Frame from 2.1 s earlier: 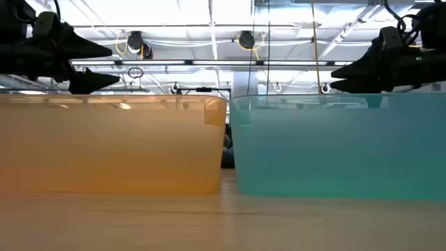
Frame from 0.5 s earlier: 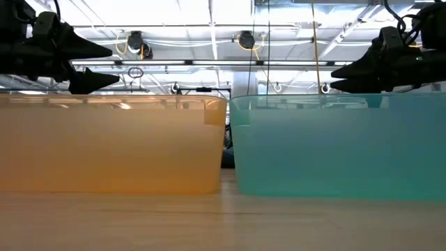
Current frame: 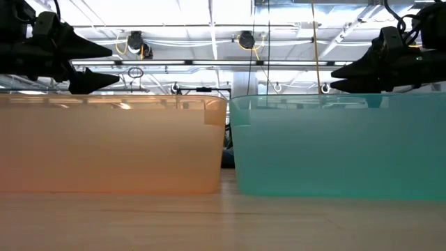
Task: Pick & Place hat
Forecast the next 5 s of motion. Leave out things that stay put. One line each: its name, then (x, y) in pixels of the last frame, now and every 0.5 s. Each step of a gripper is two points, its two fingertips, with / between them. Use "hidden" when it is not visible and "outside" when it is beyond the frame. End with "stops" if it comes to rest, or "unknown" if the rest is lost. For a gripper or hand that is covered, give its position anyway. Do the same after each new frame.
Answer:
right gripper: (331, 75)/(330, 85) (333, 71)/(330, 90) (335, 41)/(331, 63) (335, 18)/(333, 38) (332, 3)/(331, 23) (332, 19)/(334, 32) (338, 48)/(339, 44) (356, 59)/(345, 62) (373, 77)/(353, 81) (385, 104)/(360, 104) (385, 127)/(359, 126)

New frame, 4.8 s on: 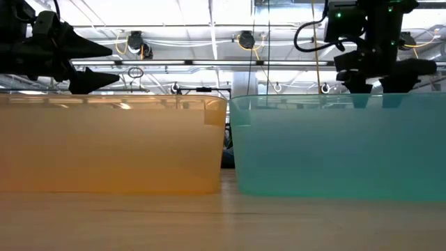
dark cap: hidden hidden hidden hidden hidden hidden hidden (342, 105) (323, 65) (317, 30) (311, 4)
right gripper: (388, 120)/(362, 120) (380, 138)/(356, 136) (370, 150)/(348, 147) (362, 153)/(342, 149) (362, 153)/(345, 150) (362, 153)/(347, 150) (355, 148)/(350, 147) (332, 112)/(328, 111) (310, 67)/(306, 66) (302, 29)/(298, 28) (302, 0)/(298, 0)

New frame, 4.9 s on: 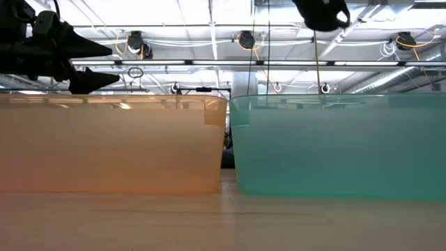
dark cap: (315, 4) (294, 2) (267, 0) (232, 0) (202, 0) hidden hidden hidden hidden hidden hidden
left gripper: (112, 52)/(120, 79) (112, 52)/(120, 79) (112, 52)/(120, 79) (112, 51)/(120, 78) (112, 38)/(120, 70) (105, 7)/(116, 39) outside outside outside outside outside

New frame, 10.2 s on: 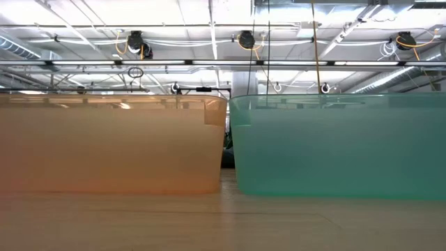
dark cap: hidden hidden (146, 0) (130, 0) (122, 4) (124, 23) (119, 49) (106, 76) (92, 101) (81, 115) (78, 116)
left gripper: outside outside outside outside outside outside (75, 14)/(82, 17) (68, 38)/(75, 40) (57, 77)/(64, 79) (50, 105)/(58, 107) (47, 109)/(62, 110)

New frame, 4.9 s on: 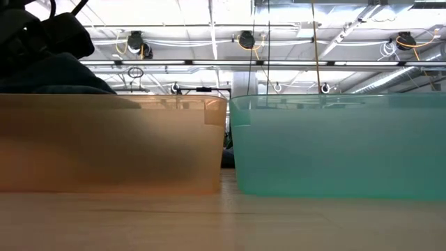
dark cap: (78, 115) (76, 117) (76, 119) (77, 126) stops
left gripper: (49, 108)/(60, 109) (38, 108)/(69, 111) (32, 98)/(74, 103) (44, 89)/(87, 92) (46, 66)/(88, 72) outside outside (89, 0)/(98, 1) (88, 23)/(93, 22) (89, 47)/(96, 48) (91, 61)/(99, 63)

